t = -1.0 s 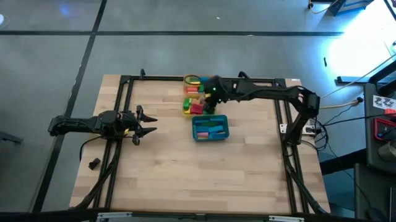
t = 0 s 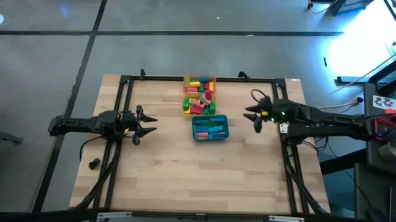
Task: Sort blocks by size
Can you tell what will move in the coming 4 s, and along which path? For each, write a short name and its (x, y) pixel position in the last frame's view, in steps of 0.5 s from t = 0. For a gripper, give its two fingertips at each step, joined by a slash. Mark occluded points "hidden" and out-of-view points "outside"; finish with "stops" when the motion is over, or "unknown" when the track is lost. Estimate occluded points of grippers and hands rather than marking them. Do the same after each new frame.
robot's right gripper: (242, 113)/(245, 108) (252, 118)/(254, 112) (251, 122)/(252, 116) (250, 127)/(249, 120) (247, 124)/(248, 118) stops

